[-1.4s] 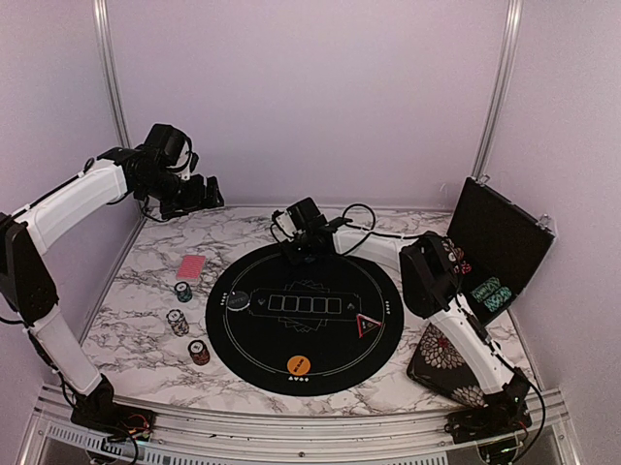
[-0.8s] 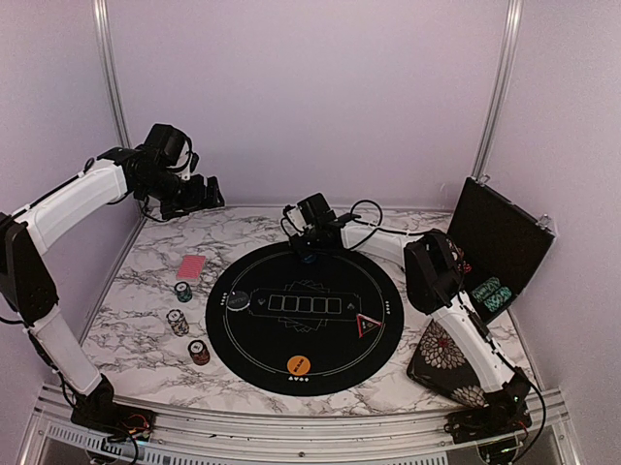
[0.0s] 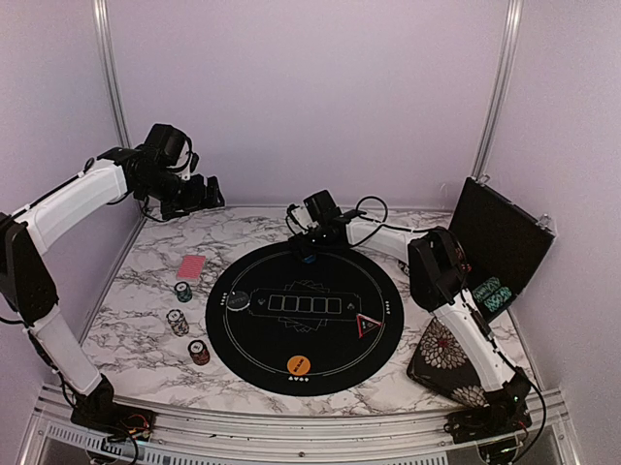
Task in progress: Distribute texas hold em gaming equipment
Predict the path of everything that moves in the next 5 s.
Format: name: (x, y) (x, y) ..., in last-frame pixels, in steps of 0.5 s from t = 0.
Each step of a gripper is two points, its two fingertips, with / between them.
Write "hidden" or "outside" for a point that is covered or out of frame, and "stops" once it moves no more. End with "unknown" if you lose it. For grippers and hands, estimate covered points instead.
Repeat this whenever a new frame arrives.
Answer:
left gripper: (208, 207)/(224, 204) (208, 208)/(224, 205) (208, 209)/(225, 206) (209, 210)/(225, 207) (209, 211)/(225, 208) (209, 211)/(225, 208) (209, 213)/(225, 210) (206, 228)/(223, 226) (195, 253)/(213, 252) (180, 275)/(202, 273) (175, 284)/(199, 282)
right gripper: (298, 256)/(290, 242) (305, 250)/(298, 236) (312, 244)/(305, 230) (317, 240)/(311, 227) (315, 247)/(310, 234) (311, 248)/(307, 235) (309, 248)/(305, 235) (313, 247)/(309, 235) (326, 241)/(321, 229) (340, 230)/(333, 219) (347, 228)/(340, 216)

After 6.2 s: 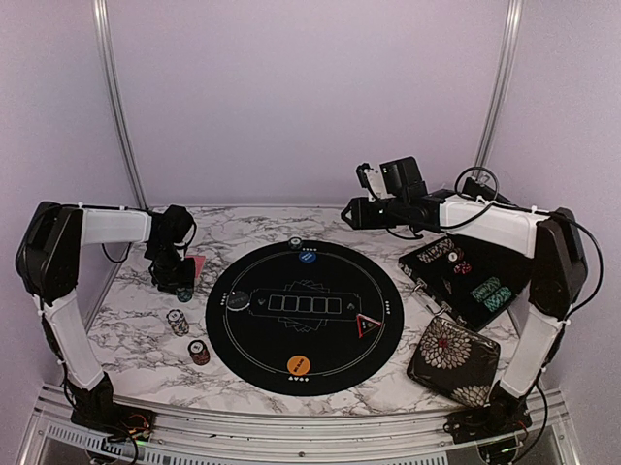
green poker chip stack: (182, 289) (182, 289) (182, 289) (182, 289) (182, 289) (182, 289) (182, 289) (182, 289) (188, 288) (194, 288) (213, 289)
left gripper: (174, 294)/(193, 290) (174, 294)/(193, 290) (174, 293)/(192, 289) (175, 291)/(192, 287) (175, 291)/(192, 287) (175, 291)/(192, 287) (175, 291)/(192, 287) (175, 291)/(192, 287) (180, 290)/(198, 286) (186, 290)/(204, 286) (204, 291)/(223, 288)

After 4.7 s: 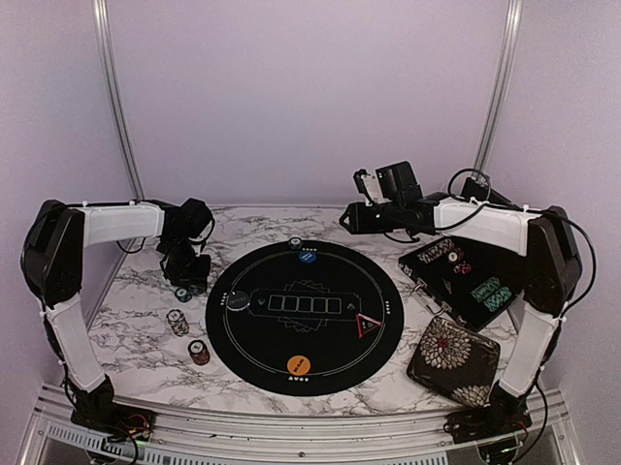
green poker chip stack: (197, 288) (227, 291) (270, 318) (308, 350) (325, 373) stops
left gripper: (188, 290)/(207, 286) (218, 293)/(236, 289) (261, 320)/(279, 316) (299, 352)/(317, 347) (317, 376)/(335, 370) (318, 377)/(337, 371) (317, 378)/(341, 372) (306, 358)/(331, 352) (287, 321)/(311, 315) (229, 282)/(252, 278) (188, 281)/(212, 277)
right gripper: (346, 232)/(339, 221) (355, 240)/(347, 229) (368, 251)/(360, 240) (386, 257)/(378, 245) (396, 268)/(389, 256) (399, 272)/(391, 260) (400, 272)/(392, 259) (397, 268)/(389, 255) (391, 262)/(384, 250) (377, 253)/(370, 241) (370, 248)/(362, 238)

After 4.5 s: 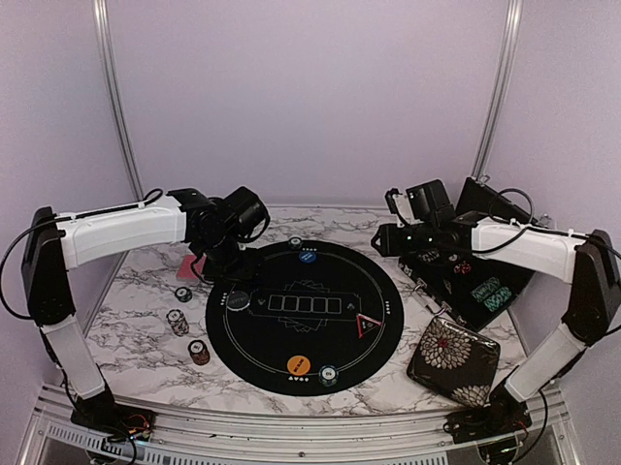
left gripper: (234, 283)/(257, 278) (189, 280)/(213, 277) (173, 289)/(200, 283) (166, 294)/(193, 288) (169, 295)/(195, 291) (172, 296)/(197, 294) (174, 297)/(196, 295) (176, 297)/(195, 295) (176, 297)/(194, 295) (177, 298)/(195, 296) (185, 294)/(204, 293)
right gripper: (378, 254)/(371, 242) (370, 248)/(362, 238) (367, 251)/(359, 241) stops

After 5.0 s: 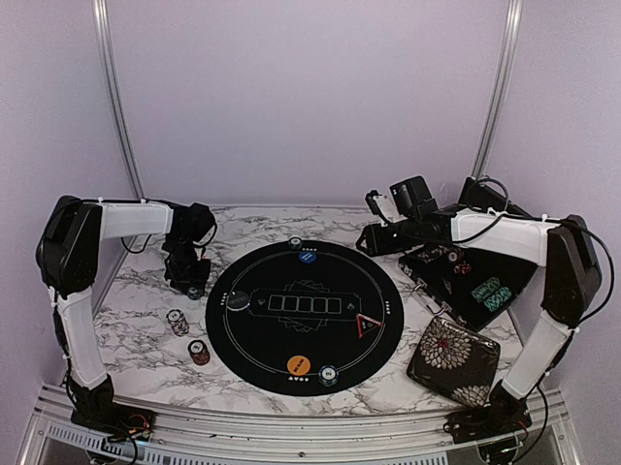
green poker chip stack: (194, 293) (208, 283) (217, 284) stops
left gripper: (185, 294)/(204, 293) (199, 285)/(217, 283) (208, 286)/(227, 284) (211, 288)/(229, 286) (209, 286)/(231, 284) (208, 276)/(231, 275) (208, 267)/(231, 266) (185, 280)/(211, 280) (165, 302)/(192, 301) (162, 310)/(191, 310) (161, 318)/(191, 317)

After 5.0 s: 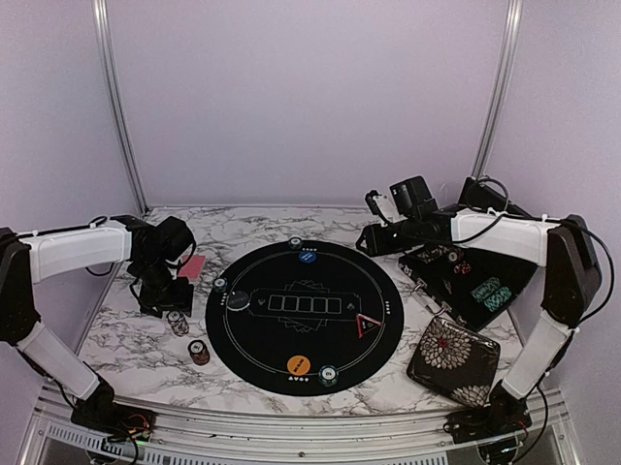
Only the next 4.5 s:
black and white poker chip stack: (176, 317) (176, 317) (176, 317) (176, 317) (176, 317) (176, 317) (176, 317) (176, 317) (179, 310) (188, 295)
left gripper: (161, 318)/(191, 317) (163, 319)/(190, 318) (165, 321)/(189, 320) (167, 322)/(188, 320) (167, 321)/(188, 318) (167, 321)/(187, 318) (167, 320)/(187, 317) (167, 320)/(187, 317) (169, 314)/(189, 311) (180, 298)/(199, 295)

